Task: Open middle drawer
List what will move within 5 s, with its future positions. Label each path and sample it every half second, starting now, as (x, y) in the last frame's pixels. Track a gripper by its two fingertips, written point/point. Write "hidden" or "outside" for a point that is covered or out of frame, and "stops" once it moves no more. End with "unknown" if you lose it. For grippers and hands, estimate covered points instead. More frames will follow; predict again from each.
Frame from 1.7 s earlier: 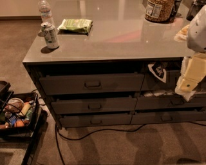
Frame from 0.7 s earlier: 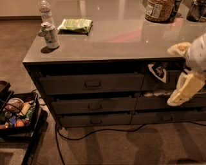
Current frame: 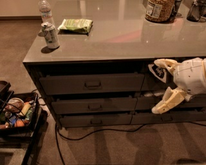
robot gripper: (155, 62)/(153, 111) (157, 67)/(153, 117) (149, 80)/(146, 129) (137, 96)/(135, 145) (127, 100)/(127, 149) (127, 99)/(128, 146) (122, 93)/(126, 136) (116, 89)/(123, 127) (112, 90)/(118, 124) (112, 89)/(116, 123) (112, 89)/(114, 123)

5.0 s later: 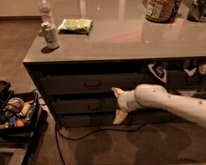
robot gripper: (112, 89)/(114, 123) (115, 94)/(117, 128) (115, 96)/(117, 130) (119, 98)/(118, 129) (120, 99)/(119, 129) (120, 99)/(119, 129) (119, 99)/(118, 128) (117, 98)/(117, 127) (116, 95)/(116, 122) (116, 93)/(115, 118) (116, 93)/(115, 119)

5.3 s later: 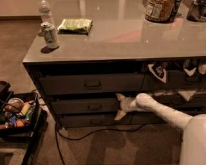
robot gripper: (116, 93)/(115, 120) (117, 93)/(114, 118) (117, 92)/(114, 117) (117, 93)/(114, 117) (117, 93)/(115, 118) (115, 95)/(113, 113) (114, 97)/(113, 106) (114, 97)/(112, 106) (114, 97)/(112, 107) (114, 98)/(112, 107) (113, 100)/(112, 109)

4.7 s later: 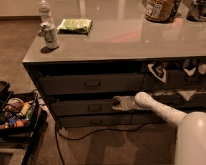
dark gray drawer: (94, 106) (94, 108) (94, 110) (94, 111) (94, 112) (94, 113) (94, 113) stops
robot gripper: (114, 98)/(112, 107) (113, 101)/(112, 109) (114, 104)/(113, 112) (114, 107)/(113, 115) (113, 109)/(113, 116) (112, 110)/(112, 117) (112, 111)/(113, 118) (112, 111)/(112, 118) (111, 112)/(112, 119) (111, 113)/(112, 120) (111, 113)/(112, 121)

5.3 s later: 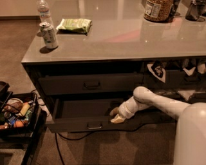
robot gripper: (110, 114)/(111, 121) (109, 116)/(110, 121) (108, 117)/(108, 121) (107, 110)/(108, 127) (109, 102)/(109, 131) (113, 99)/(110, 127) (117, 95)/(112, 124) (116, 97)/(111, 122) (113, 103)/(111, 116) (111, 107)/(111, 110) (110, 107)/(110, 109)

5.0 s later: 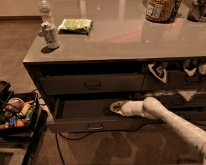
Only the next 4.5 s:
robot gripper: (110, 107)/(110, 109) (109, 105)/(109, 107) (108, 105)/(108, 107) (108, 106)/(109, 108) (108, 107)/(109, 109) (110, 108)/(110, 110) (112, 110)/(112, 112) (112, 111)/(112, 113) (112, 114)/(113, 116) (113, 116)/(113, 119)

